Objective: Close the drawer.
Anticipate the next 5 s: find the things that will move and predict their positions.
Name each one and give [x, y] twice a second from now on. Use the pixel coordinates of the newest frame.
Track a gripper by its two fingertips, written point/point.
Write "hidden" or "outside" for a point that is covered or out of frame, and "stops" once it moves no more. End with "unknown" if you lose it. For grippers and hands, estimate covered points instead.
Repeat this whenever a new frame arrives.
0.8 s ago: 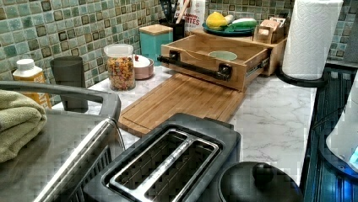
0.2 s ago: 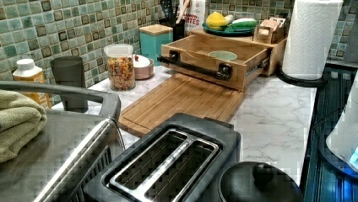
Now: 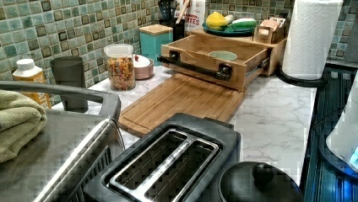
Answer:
wooden drawer with black handle: [213, 60] [213, 60] [213, 60] [213, 60] [213, 60] [213, 60] [213, 60] [218, 58] [225, 54] [229, 52] [231, 51]
black robot gripper: [168, 24]/[171, 23] [165, 39]/[168, 39] [164, 53]/[167, 53] [165, 65]/[168, 64] [166, 76]/[169, 75] [178, 81]/[182, 80] [188, 84]/[191, 83] [196, 78]/[199, 77] [205, 71]/[208, 71] [210, 67]/[213, 67] [213, 64]/[217, 64]

